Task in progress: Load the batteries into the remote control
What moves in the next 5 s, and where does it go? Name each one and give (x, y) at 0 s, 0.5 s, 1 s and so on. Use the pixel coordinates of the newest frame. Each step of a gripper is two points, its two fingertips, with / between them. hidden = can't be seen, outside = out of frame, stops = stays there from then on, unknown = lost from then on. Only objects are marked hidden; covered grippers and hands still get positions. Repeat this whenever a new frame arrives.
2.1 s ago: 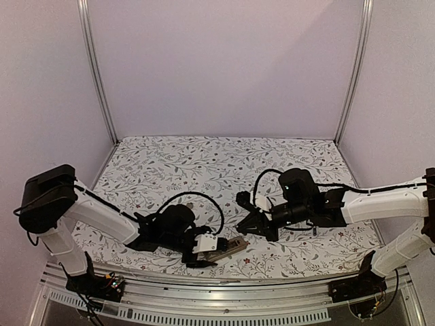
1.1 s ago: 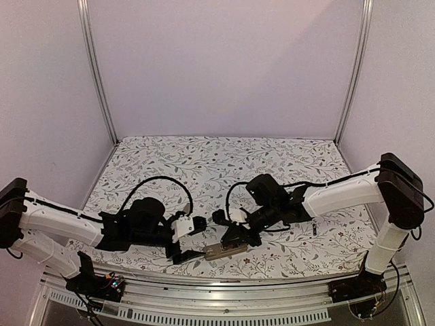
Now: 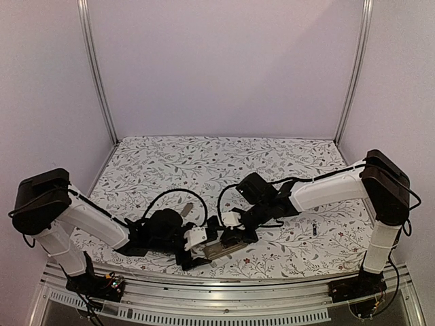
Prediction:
robot's left gripper: (206, 236)/(210, 262) (205, 236)/(210, 261) (200, 235)/(206, 261) (201, 236)/(207, 262) (206, 232)/(212, 258) (209, 231)/(214, 257) (213, 231)/(217, 255) (213, 233)/(217, 256) (214, 233)/(218, 255) (221, 236)/(223, 251) (223, 239)/(224, 247)
robot's right gripper: (223, 242)/(223, 240) (224, 241)/(223, 240) (227, 242)/(227, 240) (228, 243)/(227, 240) (229, 246)/(227, 239) (234, 245)/(232, 236) (234, 245)/(232, 233) (236, 249)/(234, 238) (236, 245)/(235, 240) (236, 247)/(235, 236) (247, 260)/(244, 235)

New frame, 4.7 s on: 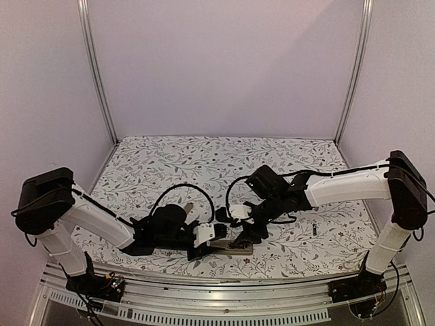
robot's left gripper: (222, 236)/(224, 250) (225, 240)/(225, 243) (228, 241)/(228, 241) (229, 242)/(229, 242) (230, 243)/(230, 243) (232, 244)/(232, 244) (228, 239)/(228, 241) (215, 219)/(221, 237) (204, 202)/(218, 227) (202, 198)/(217, 222) (201, 197)/(216, 221)
robot's right gripper: (235, 244)/(233, 227) (243, 257)/(242, 233) (242, 255)/(242, 237) (242, 253)/(242, 241) (242, 253)/(242, 241) (241, 253)/(241, 241) (239, 250)/(239, 234) (243, 222)/(247, 210) (300, 192)/(318, 195) (311, 222)/(322, 225) (312, 226)/(314, 226)

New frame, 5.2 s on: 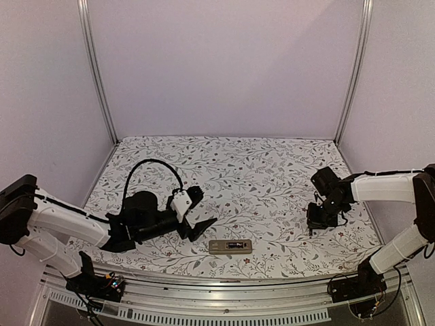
small black battery: (311, 230) (265, 199) (242, 190) (239, 195) (237, 196) (237, 196) (237, 195) (240, 196) (231, 198) stops
robot's left gripper: (200, 194)/(215, 219) (203, 195)/(217, 220) (225, 194)/(232, 215) (239, 193)/(243, 209) (243, 199)/(243, 201) (243, 198)/(243, 200) (242, 197)/(244, 204) (224, 180)/(233, 198) (218, 182)/(226, 187) (224, 194)/(229, 197) (225, 193)/(228, 194)
robot's right gripper: (310, 226)/(311, 226) (263, 194)/(264, 194) (239, 186)/(239, 185) (235, 193)/(235, 192) (234, 193)/(234, 191) (234, 197)/(233, 190) (234, 196)/(234, 193) (239, 198)/(240, 195) (232, 197)/(232, 194) (228, 197)/(228, 195) (227, 199)/(228, 197)

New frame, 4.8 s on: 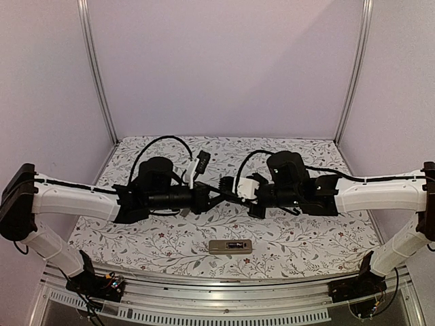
small black battery: (230, 197) (230, 197) (231, 197) (231, 196) (231, 190) (233, 179) (235, 179) (237, 184) (238, 191) (239, 201) (243, 233)
robot's left gripper: (224, 193)/(227, 194) (226, 194)/(228, 195) (227, 196)/(228, 197) (227, 196)/(228, 196) (224, 185)/(225, 186) (225, 174)/(225, 175) (226, 175)/(226, 176) (226, 176)/(227, 177) (226, 177)/(227, 179) (208, 192)/(221, 219) (199, 234)/(204, 257)
robot's right gripper: (228, 199)/(228, 197) (228, 199)/(228, 197) (228, 201)/(229, 198) (226, 204)/(229, 192) (245, 209)/(253, 180) (244, 193)/(248, 174) (239, 189)/(241, 178) (238, 185)/(239, 179) (239, 186)/(239, 184) (246, 203)/(246, 201) (249, 234)/(249, 233)

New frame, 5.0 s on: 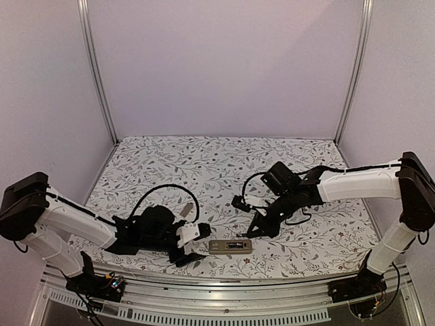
small black battery: (243, 235) (237, 243) (236, 245) (235, 246) (235, 246) (235, 246) (235, 246) hidden hidden hidden hidden
robot's left gripper: (199, 235)/(204, 257) (203, 238)/(207, 258) (203, 239)/(207, 258) (204, 244)/(207, 260) (209, 246)/(211, 258) (209, 245)/(211, 257) (230, 246)/(231, 257) (234, 246)/(234, 256) (238, 245)/(238, 250) (230, 247)/(231, 257) (236, 246)/(236, 246)
robot's right gripper: (248, 236)/(249, 234) (243, 243)/(244, 242) (244, 245)/(245, 244) (243, 246)/(244, 245) (241, 247)/(242, 246) stops

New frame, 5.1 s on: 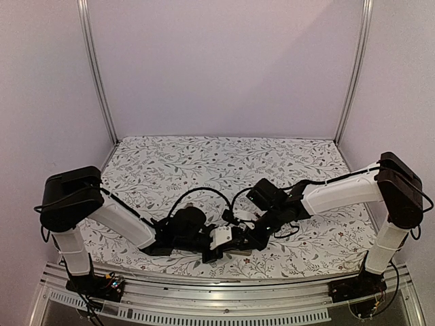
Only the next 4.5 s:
robot's right gripper: (240, 248)/(240, 247) (239, 249)/(240, 246) (238, 250)/(240, 245) (238, 244)/(241, 239) (249, 240)/(252, 237) (247, 239)/(250, 238) (243, 242)/(245, 242) (242, 246)/(245, 246) stops

